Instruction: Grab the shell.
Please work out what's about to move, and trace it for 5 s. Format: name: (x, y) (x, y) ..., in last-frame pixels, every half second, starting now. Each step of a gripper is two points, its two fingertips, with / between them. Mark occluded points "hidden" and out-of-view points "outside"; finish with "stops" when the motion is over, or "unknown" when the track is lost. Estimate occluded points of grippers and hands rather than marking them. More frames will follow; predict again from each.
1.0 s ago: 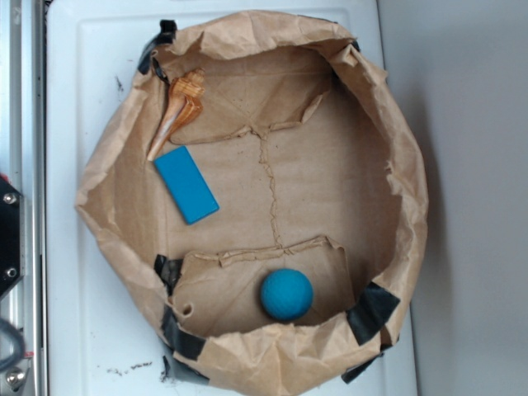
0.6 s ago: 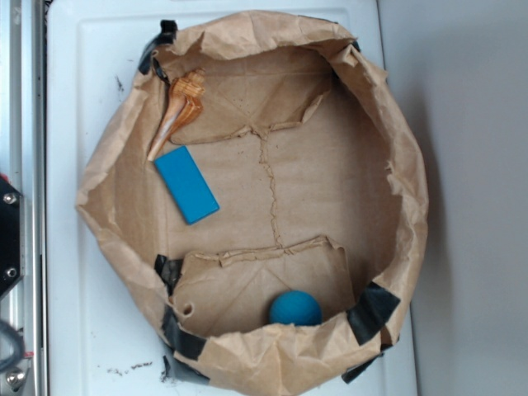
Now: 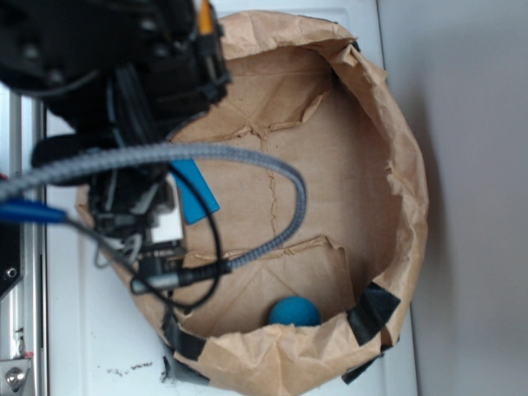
blue ball: (294, 322) (295, 321) (300, 320) stops
brown paper bag: (256, 202) (256, 202) (256, 202) (258, 202) (262, 202) (264, 202) (267, 203) (265, 203) (260, 202) stops
black robot gripper: (136, 157)/(186, 148) (147, 152)/(196, 143) (200, 126)/(248, 113) (214, 115)/(259, 96) (202, 112)/(242, 88) (198, 111)/(235, 84) (199, 109)/(231, 79) (208, 113)/(237, 81) (224, 122)/(251, 89) (213, 132)/(241, 98) (187, 121)/(216, 87)

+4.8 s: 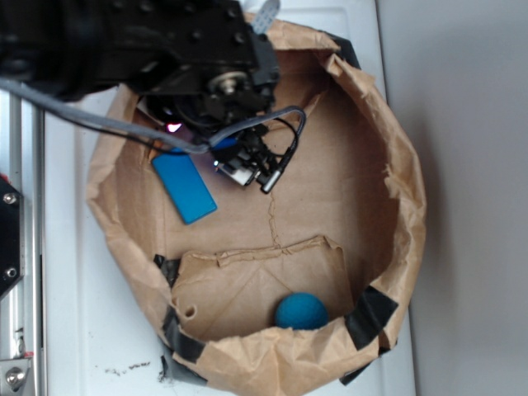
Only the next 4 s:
orange spiral seashell: (177, 107) (175, 106) (175, 106) (178, 121) (174, 129) (170, 130) (168, 125) stops
black robot gripper: (186, 130)/(214, 97) (189, 106)/(219, 73) (211, 100)/(241, 67) (212, 105)/(241, 71) (183, 120)/(213, 88) (157, 133)/(189, 104) (158, 134)/(191, 107) (156, 127)/(187, 115) (157, 126)/(186, 117)

